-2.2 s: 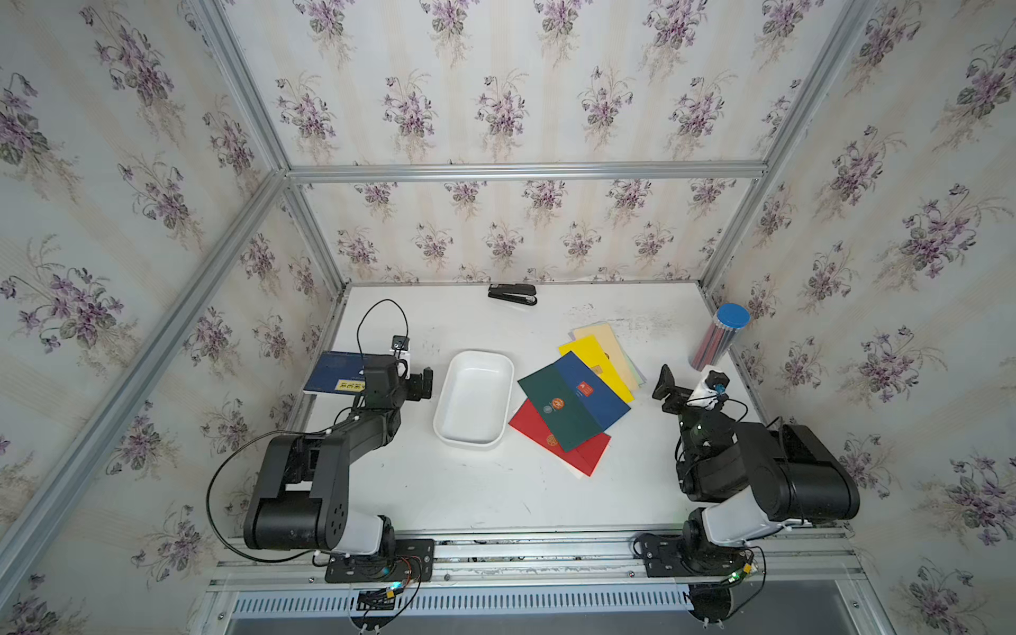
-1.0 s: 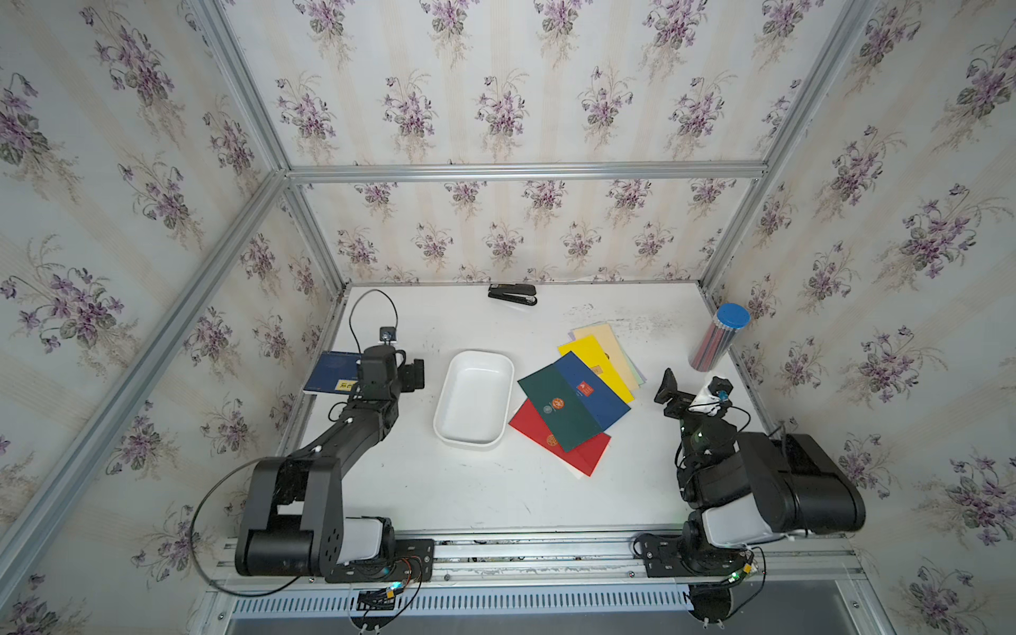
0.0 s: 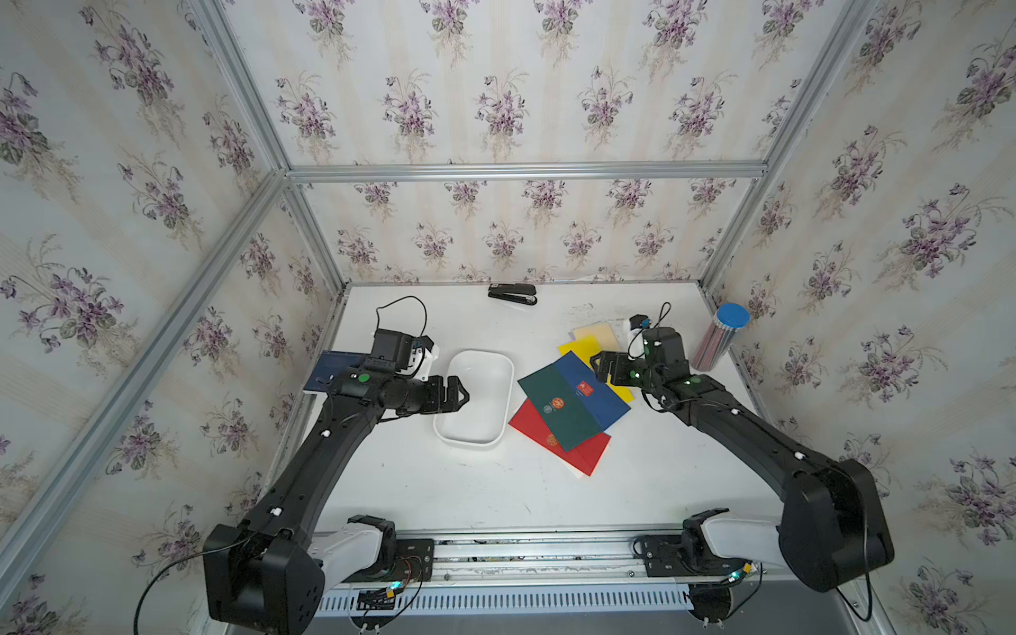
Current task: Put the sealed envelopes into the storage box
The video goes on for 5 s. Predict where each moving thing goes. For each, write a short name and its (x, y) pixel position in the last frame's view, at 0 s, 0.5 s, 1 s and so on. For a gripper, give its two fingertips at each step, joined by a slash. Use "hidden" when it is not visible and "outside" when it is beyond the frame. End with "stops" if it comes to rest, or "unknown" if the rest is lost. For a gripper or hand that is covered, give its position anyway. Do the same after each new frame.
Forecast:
robot's left gripper: (431, 401)/(467, 397) (425, 409)/(460, 405) (441, 394)/(454, 393) (439, 395)/(440, 395) (438, 405)/(439, 404) (428, 404)/(454, 385) (447, 336)/(474, 358) (446, 348)/(464, 368) (443, 365)/(451, 370) (429, 387)/(430, 387) (410, 399)/(415, 399)
robot's right gripper: (593, 358)/(626, 360) (579, 378)/(611, 378) stops

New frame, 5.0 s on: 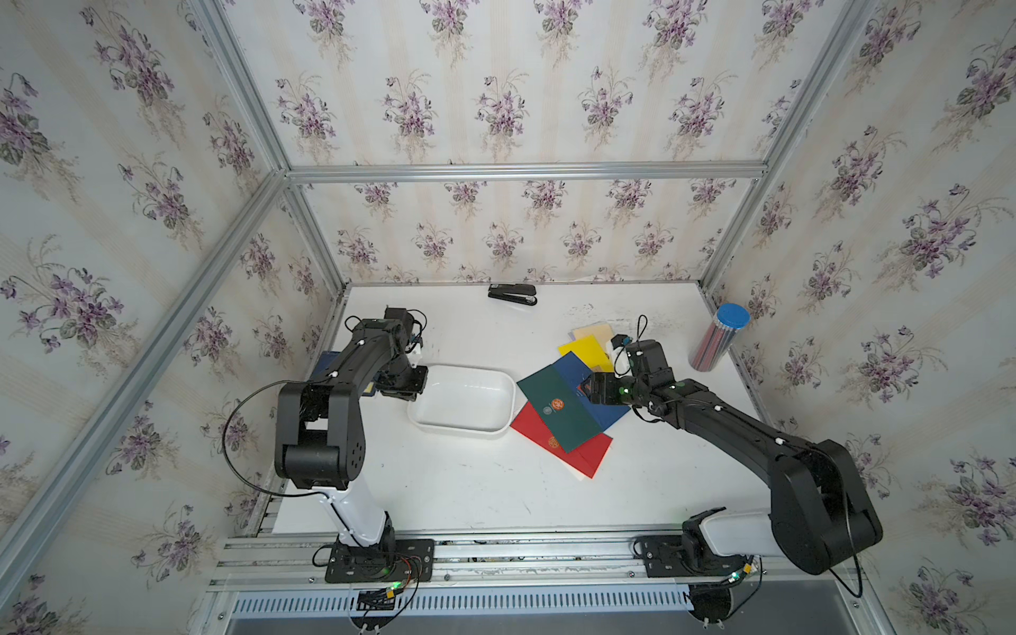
dark green sealed envelope: (560, 406) (560, 406) (560, 406) (560, 406) (562, 406) (567, 402) (570, 396) (573, 392) (574, 380) (564, 346) (519, 364)
robot's left gripper: (410, 399)/(415, 399) (399, 381)/(423, 380) (536, 420)/(559, 423) (545, 425)/(569, 427) (536, 428)/(560, 426) (549, 426)/(572, 422) (553, 417)/(575, 413) (558, 404)/(577, 401) (567, 396)/(568, 396) (563, 360)/(564, 360) (484, 381)/(484, 381)
robot's right gripper: (582, 385)/(610, 385) (581, 387)/(608, 388) (577, 393)/(602, 395) (574, 399)/(597, 401) (572, 404)/(593, 407) (569, 404)/(589, 406) (570, 404)/(588, 406) (571, 403)/(589, 405) (572, 404)/(589, 406) (583, 389)/(603, 390) (587, 390)/(606, 391)

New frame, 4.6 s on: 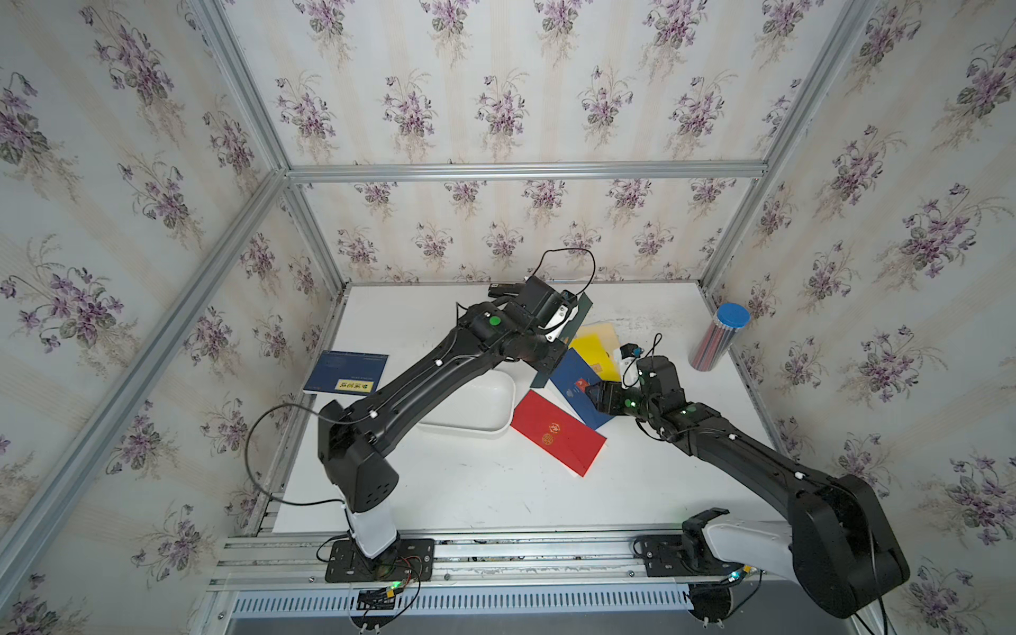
dark green sealed envelope: (562, 340) (509, 370) (468, 393) (463, 394) (462, 403) (462, 409) (462, 410) (461, 410) (459, 410) (457, 410) (456, 381)
robot's left gripper: (553, 353)/(554, 354) (469, 387)/(469, 388) (446, 391)/(446, 392) (442, 388)/(442, 389) (443, 386)/(443, 390) (451, 349)/(449, 364) (427, 353)/(447, 373) (369, 396)/(412, 391) stops
robot's right gripper: (586, 390)/(606, 391) (587, 390)/(606, 391) (586, 392)/(605, 393) (585, 392)/(604, 393) (584, 394)/(603, 395) (584, 393)/(603, 394) (556, 393)/(576, 386) (492, 416)/(507, 385) (482, 427)/(491, 400) (484, 423)/(490, 403) (481, 392)/(482, 391)

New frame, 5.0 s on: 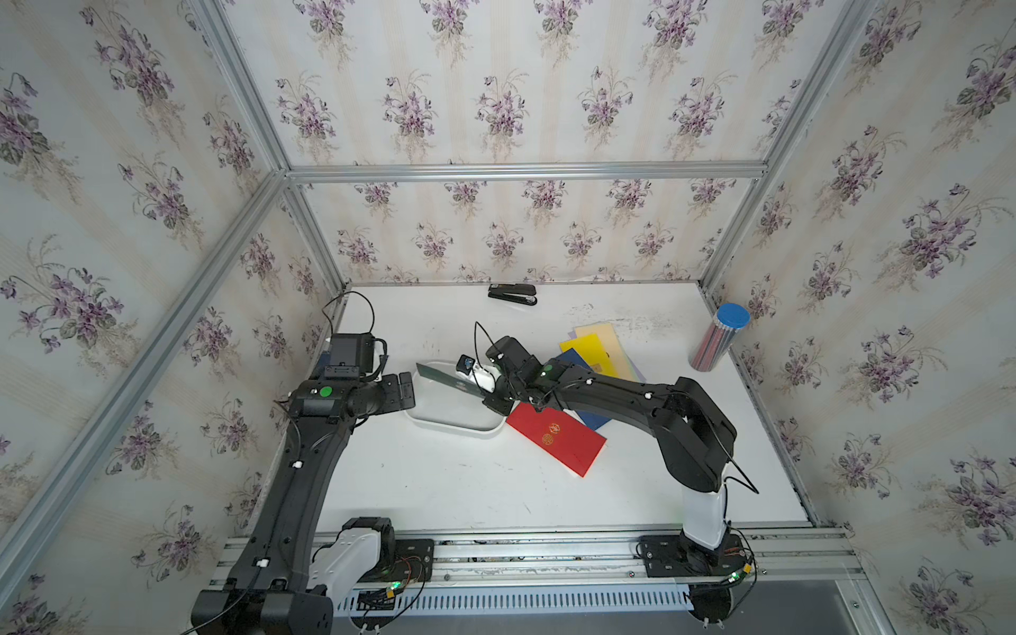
robot's left gripper: (364, 399)/(409, 390) (364, 400)/(409, 391) (366, 399)/(410, 391) (368, 399)/(412, 390) (362, 399)/(407, 390) (394, 402)/(431, 395) (489, 480)/(525, 486) (525, 468)/(563, 474) (531, 462)/(567, 463) (540, 454)/(575, 454) (554, 444)/(587, 446)
robot's right gripper: (481, 392)/(482, 391) (477, 387)/(478, 386) (479, 386)/(479, 385) (480, 378)/(484, 368) (483, 358)/(490, 348) (527, 364)/(541, 354) (586, 409)/(604, 409) (589, 423)/(606, 426) (578, 433)/(591, 435) (578, 448)/(589, 450) (578, 450)/(588, 451)

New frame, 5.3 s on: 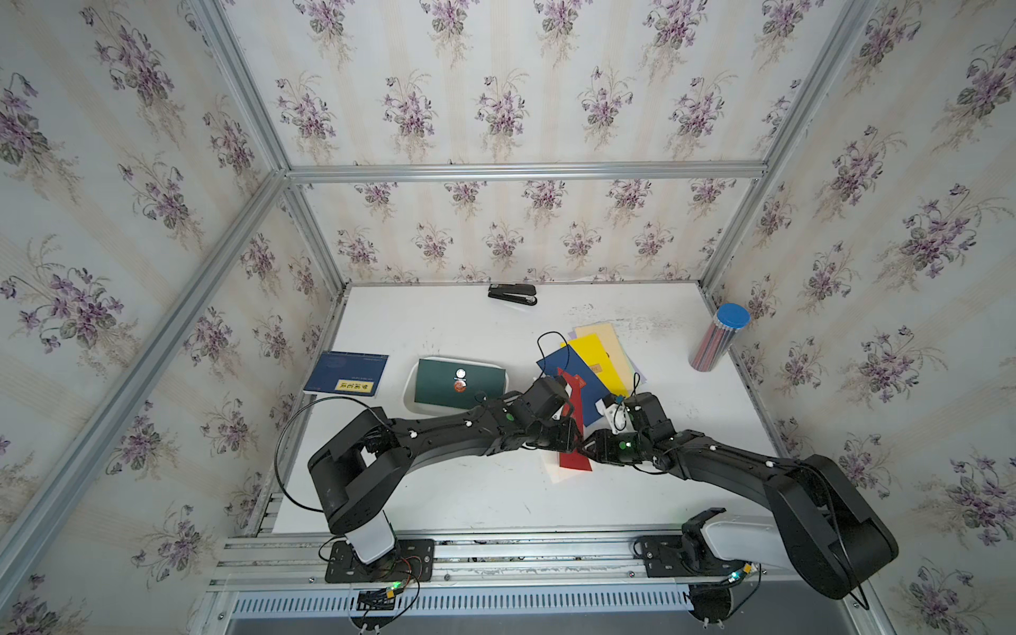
red sealed envelope: (571, 421) (538, 379) (490, 358) (469, 390) (462, 398) (457, 400) (458, 391) stops
robot's left gripper: (568, 437)/(582, 439) (559, 405)/(560, 405) (465, 379)/(466, 380) (439, 392)/(439, 393) (428, 396)/(428, 397) (436, 390)/(436, 392) (438, 367)/(439, 383) (422, 345)/(434, 357) (383, 359)/(415, 356) (468, 492)/(493, 495) (526, 469)/(554, 471)
robot's right gripper: (578, 450)/(588, 451) (582, 441)/(593, 442) (584, 436)/(595, 436) (583, 437)/(594, 437) (583, 438)/(593, 439) (581, 439)/(592, 440) (580, 440)/(591, 441) (579, 435)/(591, 436) (581, 429)/(595, 430) (575, 432)/(589, 433) (571, 430)/(587, 432)

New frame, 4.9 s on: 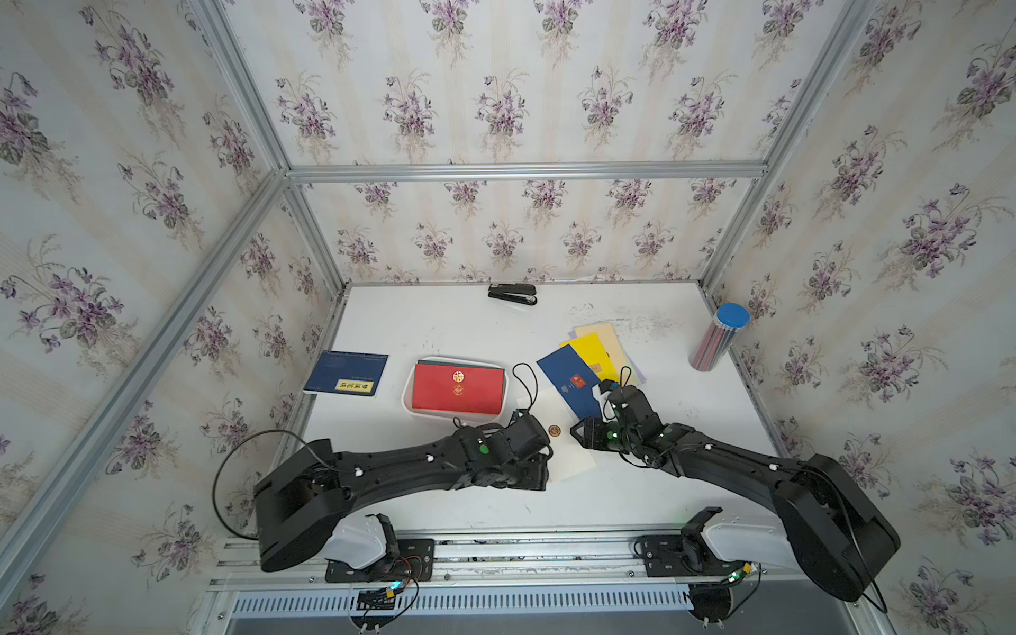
cream sealed envelope: (556, 433) (556, 433) (554, 437) (555, 437) (562, 435) (563, 436) (567, 438) (574, 432) (577, 424) stops
robot's left gripper: (519, 475)/(546, 477) (524, 465)/(551, 463) (537, 451)/(563, 448) (539, 452)/(564, 450) (541, 452)/(566, 449) (541, 451)/(566, 449) (543, 451)/(568, 449) (546, 451)/(570, 449) (550, 444)/(574, 441) (558, 427)/(578, 426) (568, 429)/(568, 429)

